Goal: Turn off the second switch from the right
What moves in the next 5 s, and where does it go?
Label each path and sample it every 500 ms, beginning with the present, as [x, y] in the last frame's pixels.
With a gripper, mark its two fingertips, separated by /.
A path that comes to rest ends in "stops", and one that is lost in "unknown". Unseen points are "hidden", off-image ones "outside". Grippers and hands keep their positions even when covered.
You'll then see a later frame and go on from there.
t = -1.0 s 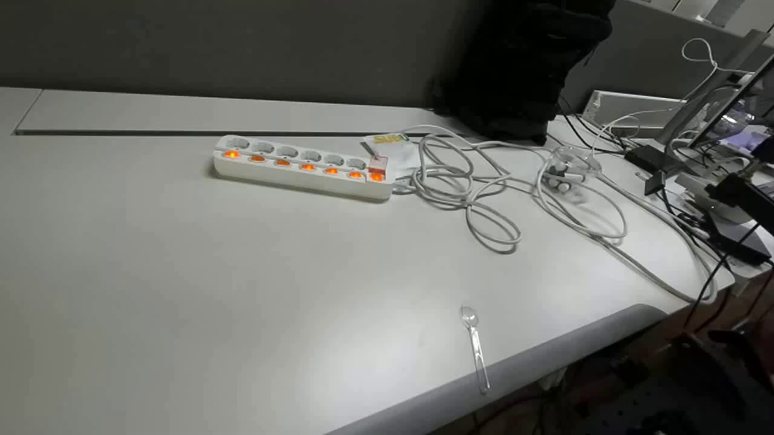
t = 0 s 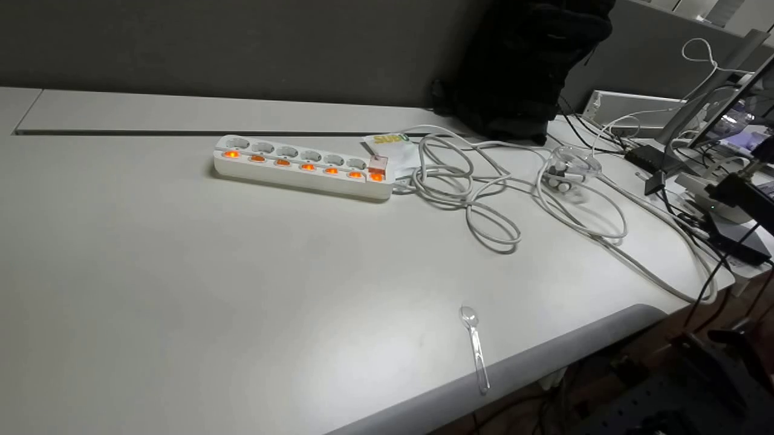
black robot gripper: outside outside [564, 60]/[568, 63] [523, 89]/[528, 92] [497, 103]/[502, 105] [456, 119]/[461, 121] [397, 145]/[402, 147] [391, 147]/[395, 148] [378, 153]/[382, 154] [362, 163]/[367, 165] [356, 170]/[360, 173]

